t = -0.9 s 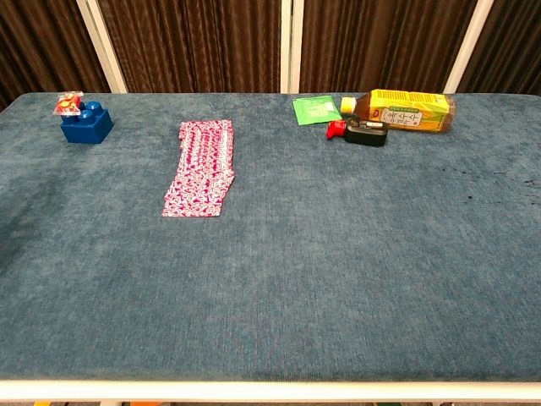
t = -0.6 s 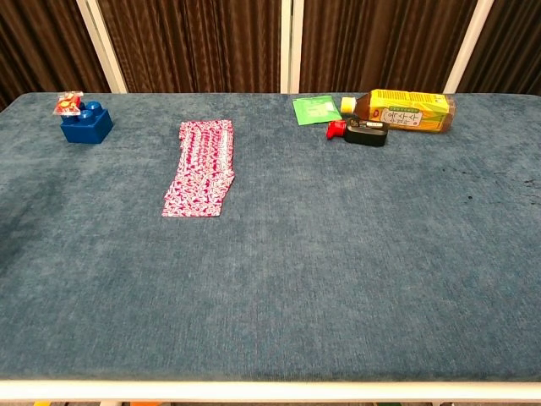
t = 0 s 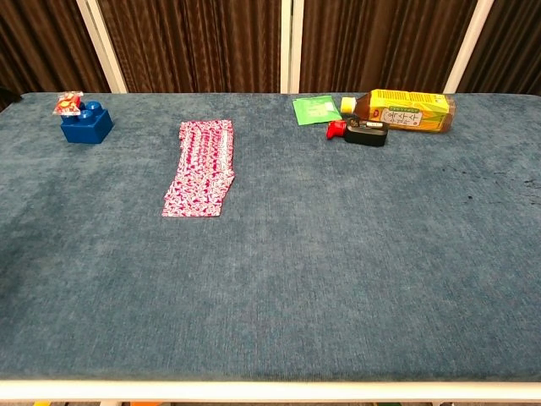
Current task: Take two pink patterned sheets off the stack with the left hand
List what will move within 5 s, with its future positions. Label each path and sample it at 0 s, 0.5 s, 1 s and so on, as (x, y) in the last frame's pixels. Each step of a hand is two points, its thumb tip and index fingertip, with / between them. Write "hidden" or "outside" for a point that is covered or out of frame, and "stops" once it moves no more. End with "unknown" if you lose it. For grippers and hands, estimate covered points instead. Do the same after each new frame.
pink patterned card: (194, 202) (194, 202) (194, 202) (187, 203) (160, 203) (105, 196) (105, 196) hidden hidden hidden (105, 196)
pink patterned card: (194, 195) (194, 195) (194, 195) (194, 195) (194, 195) (194, 195) (194, 195) (194, 195) (194, 196) (195, 203) (208, 239)
five-fingered robot hand: (0, 148)/(20, 99) (87, 218)/(124, 174) (144, 236)/(184, 199) (150, 236)/(188, 203) (123, 237)/(161, 206) (73, 219)/(107, 196) (93, 193)/(126, 170) (170, 214)/(202, 187) (165, 212)/(196, 185) (160, 230)/(196, 203) (165, 266)/(210, 236)

